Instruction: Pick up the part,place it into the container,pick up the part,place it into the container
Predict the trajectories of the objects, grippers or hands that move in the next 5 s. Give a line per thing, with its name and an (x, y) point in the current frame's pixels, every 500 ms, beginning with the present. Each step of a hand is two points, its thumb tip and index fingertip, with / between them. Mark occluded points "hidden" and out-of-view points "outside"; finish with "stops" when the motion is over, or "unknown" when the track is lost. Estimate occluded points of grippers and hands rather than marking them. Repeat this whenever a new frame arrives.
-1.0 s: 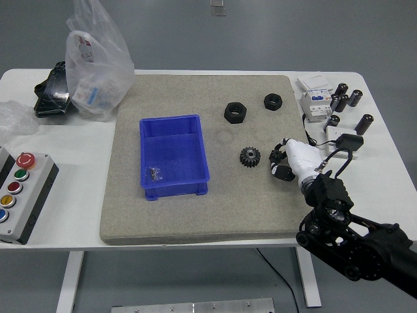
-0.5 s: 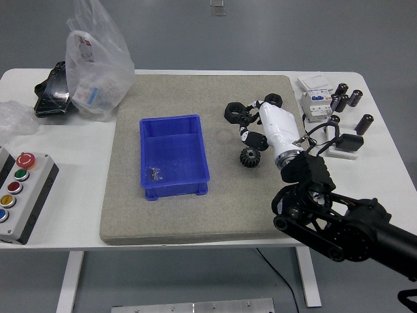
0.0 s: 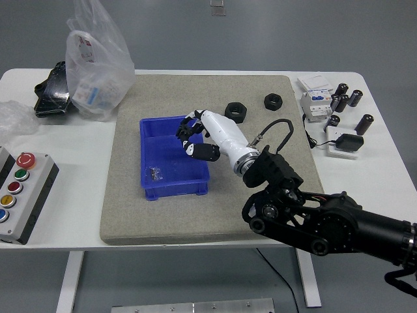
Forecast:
small black gear: (184, 133) (178, 152) (158, 152) (154, 153) stops
large black gear: hidden hidden (250, 157) (250, 158) (247, 159) (241, 159) (240, 158) (240, 158) (240, 158) (241, 152) (209, 134)
white and black robot hand: (184, 142)/(182, 125) (192, 142)/(191, 115) (235, 142)/(242, 111) (232, 164)/(243, 138) (238, 163)/(242, 148) (238, 143)/(240, 139) (233, 134)/(236, 122) (236, 160)/(242, 123) (238, 165)/(242, 140) (239, 162)/(244, 141) (208, 147)/(211, 122)

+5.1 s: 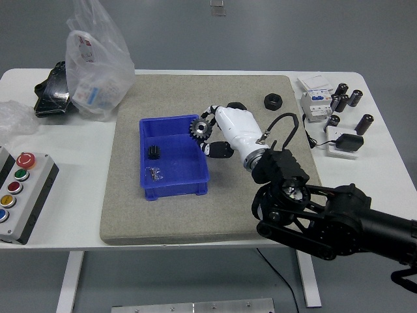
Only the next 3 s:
small black gear: (154, 153) (154, 153) (164, 147) stops
large black gear: (201, 130) (188, 145) (191, 180) stops
white and black robot hand: (201, 143)/(203, 117) (194, 158)/(186, 125) (204, 138)/(205, 98) (281, 104)/(293, 87) (348, 110)/(355, 100) (387, 114)/(394, 104) (395, 115)/(403, 106)

